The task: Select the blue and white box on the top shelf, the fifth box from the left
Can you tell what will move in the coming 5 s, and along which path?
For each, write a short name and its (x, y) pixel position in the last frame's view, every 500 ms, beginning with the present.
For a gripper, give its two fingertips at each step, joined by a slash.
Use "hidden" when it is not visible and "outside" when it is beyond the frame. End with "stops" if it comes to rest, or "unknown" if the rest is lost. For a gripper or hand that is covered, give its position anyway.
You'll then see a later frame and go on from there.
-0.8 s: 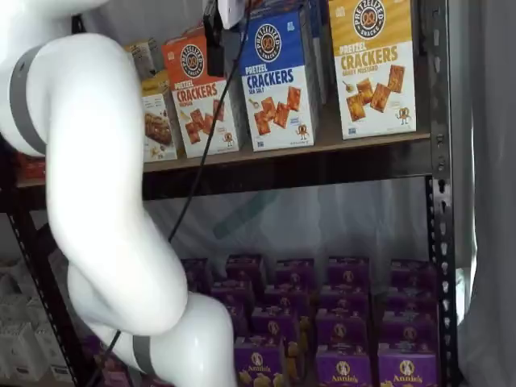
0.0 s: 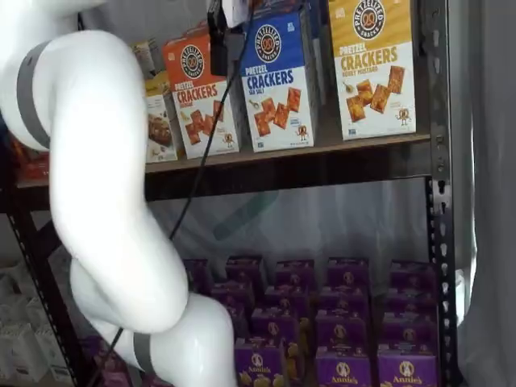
black-fingered gripper: (218, 75)/(225, 70) (227, 58)/(233, 54) (235, 41)/(241, 39) (245, 34)/(250, 32) (254, 39)/(259, 37) (253, 40)/(258, 37) (255, 41)/(260, 38) (259, 45)/(263, 42) (259, 49)/(264, 47) (258, 55)/(263, 53) (259, 61)/(263, 57)

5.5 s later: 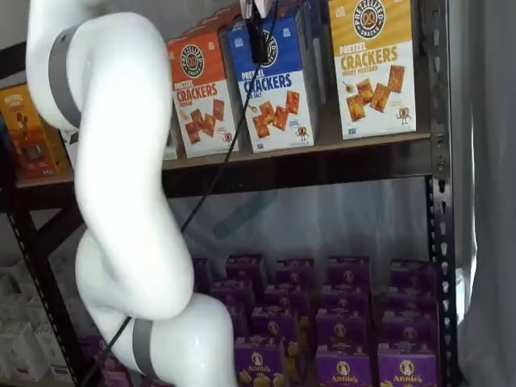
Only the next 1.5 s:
blue and white cracker box: (274, 82) (273, 82) (269, 81) (262, 82)
black-fingered gripper: (260, 63)/(264, 60) (258, 65)/(262, 61) (256, 62)/(260, 59) (249, 60)/(254, 58)

